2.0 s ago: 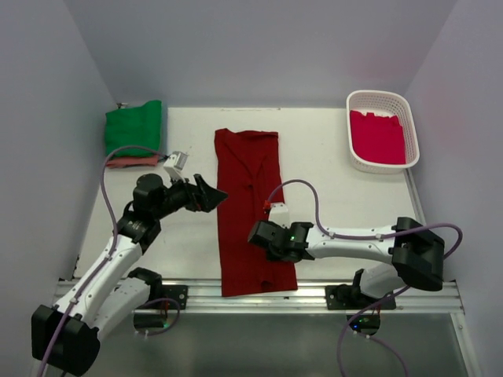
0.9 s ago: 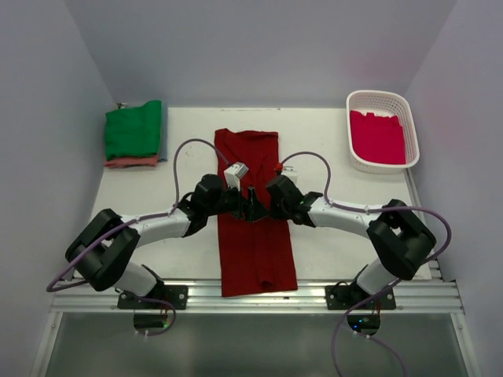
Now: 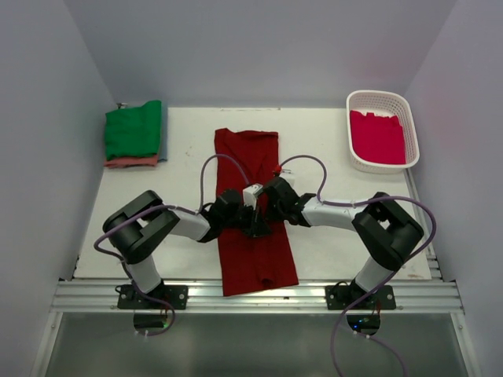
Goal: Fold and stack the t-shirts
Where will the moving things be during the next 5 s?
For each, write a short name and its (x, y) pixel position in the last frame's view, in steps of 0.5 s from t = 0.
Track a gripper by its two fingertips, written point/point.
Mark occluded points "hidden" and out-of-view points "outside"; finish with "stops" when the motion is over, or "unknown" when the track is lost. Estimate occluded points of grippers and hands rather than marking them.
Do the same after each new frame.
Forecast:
robot's left gripper: (270, 230)/(270, 230) (257, 219)/(257, 219) (266, 222)/(266, 222) (267, 226)/(267, 226) (247, 228)/(247, 228) (245, 210)/(245, 210) (241, 145)/(244, 145) (284, 169)/(284, 169) (270, 168)/(270, 168) (262, 142)/(272, 144) (262, 155)/(270, 157)
robot's right gripper: (268, 213)/(268, 213) (274, 216)/(274, 216) (275, 217)/(275, 217) (275, 217)/(275, 217) (276, 217)/(276, 217) (276, 217)/(276, 217) (269, 189)/(283, 187) (300, 154)/(300, 154) (273, 167)/(273, 167) (274, 178)/(274, 178) (274, 179)/(274, 179)

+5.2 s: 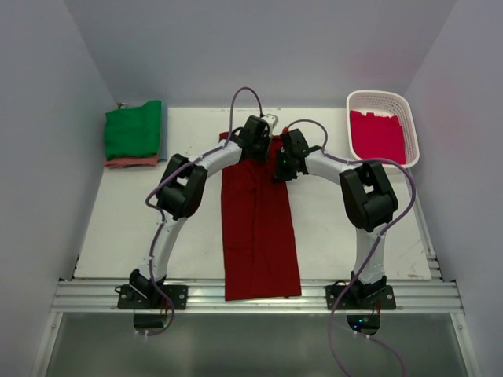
robot's left gripper: (265, 157)/(266, 157) (259, 158)/(259, 158) (246, 156)/(246, 156) (219, 170)/(238, 170) (243, 158)/(265, 161) (279, 191)/(280, 191) (288, 214)/(288, 214) (283, 222)/(283, 222) (280, 227)/(280, 227) (276, 229)/(276, 229) (277, 236)/(277, 236)
robot's right gripper: (274, 179)/(274, 179) (275, 179)/(275, 179) (275, 179)/(275, 179) (275, 178)/(275, 178) (273, 157)/(281, 158) (292, 143)/(292, 143) (286, 152)/(286, 152) (281, 146)/(284, 147) (283, 144)/(283, 144) (285, 137)/(285, 137) (289, 124)/(297, 126)

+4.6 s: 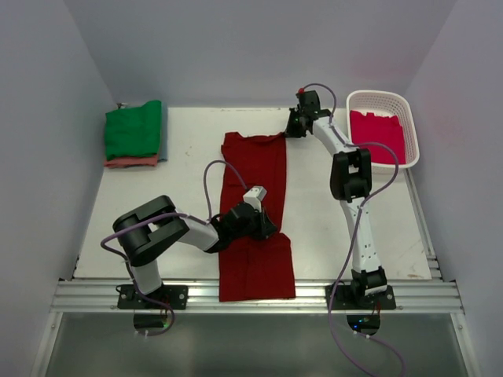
dark red t-shirt: (255, 218) (255, 221) (255, 221) (255, 221) (256, 221) (260, 204) (263, 194) stops
robot's left gripper: (276, 229)/(276, 229) (277, 237)/(277, 237) (274, 221)/(275, 221) (232, 164)/(232, 164) (240, 176)/(240, 176) (243, 158)/(243, 158) (234, 148)/(236, 148) (215, 159)/(228, 161) (222, 247)/(232, 249) (230, 271)/(241, 272) (229, 261)/(242, 260)
robot's right gripper: (286, 135)/(286, 136) (289, 124)/(297, 126) (300, 115)/(311, 118) (294, 155)/(294, 155) (285, 173)/(285, 173) (283, 150)/(283, 150) (286, 142)/(291, 142) (303, 151)/(316, 152) (299, 226)/(311, 227) (300, 259)/(311, 261) (294, 262)/(302, 266)

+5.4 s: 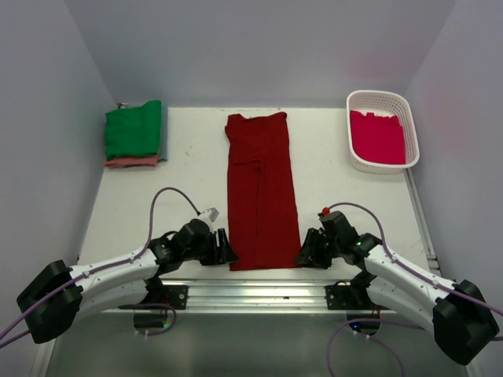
dark red t-shirt: (263, 194) (262, 194) (259, 192) (258, 183) (258, 174) (257, 167) (256, 165) (256, 165) (256, 165) (255, 178) (253, 203)
robot's left gripper: (224, 259)/(236, 258) (239, 258)/(240, 258) (233, 253)/(233, 253) (234, 228)/(234, 228) (232, 203)/(232, 203) (231, 173)/(233, 173) (209, 148)/(229, 143) (212, 199)/(231, 196) (222, 200)/(237, 199) (228, 215)/(228, 215) (224, 235)/(224, 235)
robot's right gripper: (294, 262)/(302, 265) (300, 263)/(300, 263) (299, 248)/(299, 248) (294, 225)/(294, 225) (287, 203)/(287, 203) (289, 169)/(290, 170) (290, 148)/(303, 151) (290, 190)/(303, 193) (285, 205)/(292, 207) (286, 216)/(286, 216) (292, 233)/(292, 233)

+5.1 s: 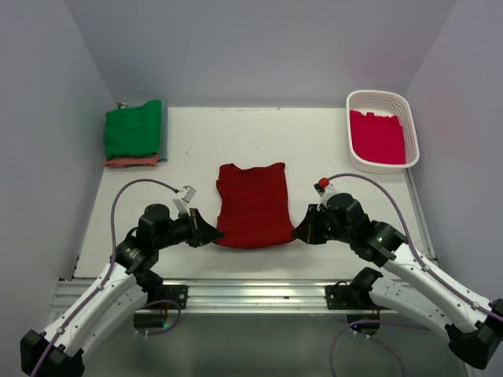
dark red t-shirt: (253, 207) (254, 213) (252, 195) (250, 180) (250, 180) (250, 180) (250, 180) (252, 179) (255, 178) (256, 182) (209, 151)
robot's left gripper: (222, 233)/(222, 233) (222, 207)/(222, 207) (219, 163)/(226, 162) (204, 147)/(224, 143) (207, 182)/(226, 178) (219, 175)/(236, 174) (219, 177)/(238, 176) (213, 183)/(234, 180) (247, 173)/(255, 172) (249, 185)/(250, 185) (208, 149)/(210, 148)
robot's right gripper: (293, 233)/(293, 233) (289, 198)/(289, 198) (282, 160)/(287, 160) (283, 158)/(298, 159) (275, 165)/(290, 165) (276, 176)/(276, 176) (275, 176)/(275, 176) (275, 176)/(275, 176) (275, 176)/(275, 176) (275, 176)/(275, 176) (283, 183)/(289, 184)

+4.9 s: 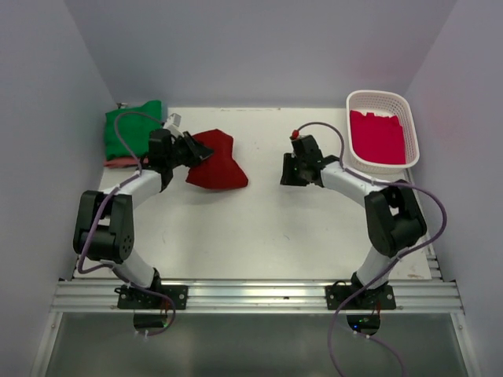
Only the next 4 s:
dark red t-shirt: (215, 161) (168, 79) (119, 96) (132, 120) (136, 126) (136, 126) (132, 129) stops
robot's left gripper: (210, 151)/(212, 150) (157, 74)/(158, 72) (112, 90)/(112, 88) (129, 129)/(129, 127) (110, 114)/(106, 93) (113, 75)/(113, 75) (140, 123)/(140, 123) (146, 85)/(155, 75) (208, 178)/(229, 179)
robot's right gripper: (282, 183)/(288, 183) (294, 208)/(300, 208) (297, 215)/(304, 215) (294, 217)/(300, 217) (291, 222)/(299, 222) (290, 222)/(292, 222) (290, 217)/(295, 217) (288, 202)/(306, 201) (291, 203)/(315, 201)

